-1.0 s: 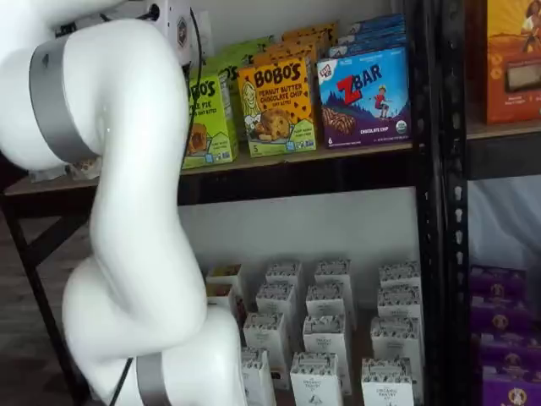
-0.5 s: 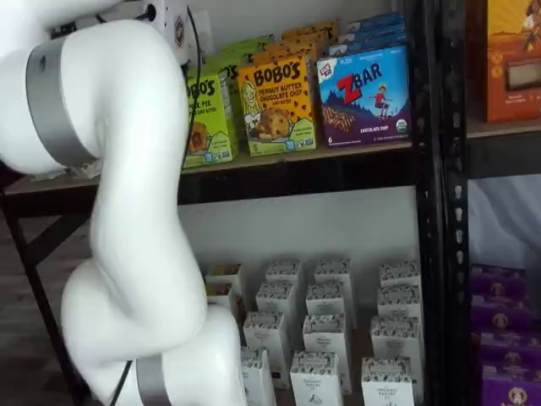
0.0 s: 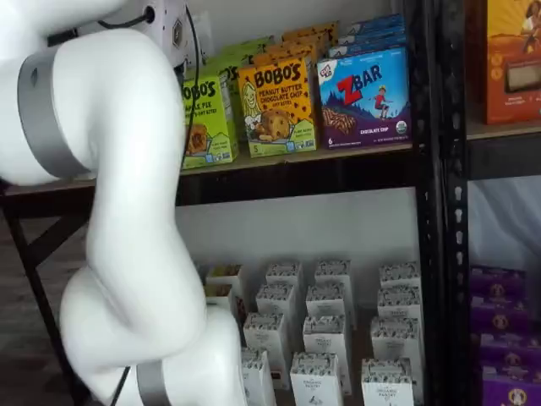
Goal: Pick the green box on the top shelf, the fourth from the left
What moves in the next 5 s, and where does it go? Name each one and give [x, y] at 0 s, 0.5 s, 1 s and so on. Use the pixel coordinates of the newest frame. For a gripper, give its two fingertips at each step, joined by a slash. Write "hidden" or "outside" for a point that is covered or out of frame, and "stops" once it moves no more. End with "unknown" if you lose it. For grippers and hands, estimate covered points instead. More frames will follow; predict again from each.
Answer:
robot gripper: [182, 100]/[128, 105] [179, 103]/[123, 108] [179, 96]/[127, 96] [179, 89]/[130, 83] [180, 82]/[134, 73] [189, 79]/[143, 70] [195, 79]/[149, 72] [199, 84]/[153, 81] [200, 88]/[156, 87] [198, 91]/[157, 90] [197, 95]/[159, 94]

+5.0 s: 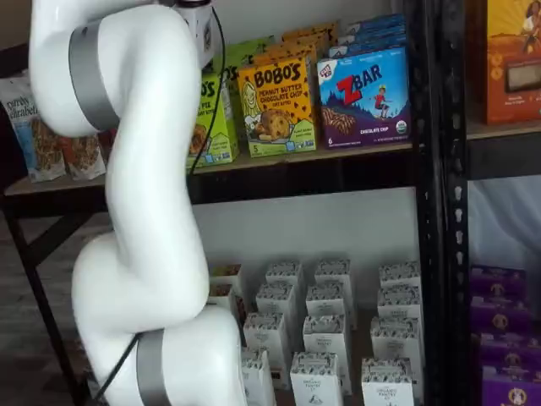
green Bobo's apple pie box: [199, 121] [199, 121] [199, 121] [197, 121] [196, 121] [196, 121] [195, 120] [193, 118] [188, 117] [184, 120] [181, 123]
robot gripper: [197, 95]/[159, 94] [196, 96]/[161, 95] [195, 96]/[164, 95] [194, 96]/[167, 95] [194, 96]/[168, 95] [194, 96]/[168, 95] [193, 95]/[167, 93] [191, 92]/[165, 90] [188, 92]/[160, 90] [185, 96]/[156, 93] [183, 101]/[151, 97]

